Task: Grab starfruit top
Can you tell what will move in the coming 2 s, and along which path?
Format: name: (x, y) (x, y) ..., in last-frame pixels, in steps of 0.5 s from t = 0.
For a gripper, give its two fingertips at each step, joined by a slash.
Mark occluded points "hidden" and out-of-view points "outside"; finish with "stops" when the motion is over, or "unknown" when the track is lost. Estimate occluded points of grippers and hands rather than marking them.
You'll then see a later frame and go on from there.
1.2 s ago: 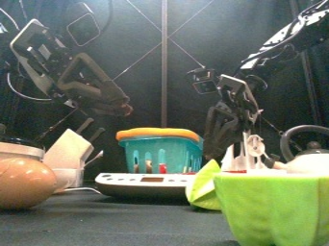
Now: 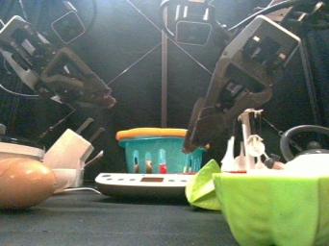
red toy knife: (173, 174) (171, 170) (169, 166) (168, 167) (170, 174)
right gripper: (185, 151)/(206, 148) (190, 163)/(213, 166) (195, 175)/(220, 184) (200, 182)/(225, 194) (203, 181)/(226, 191)

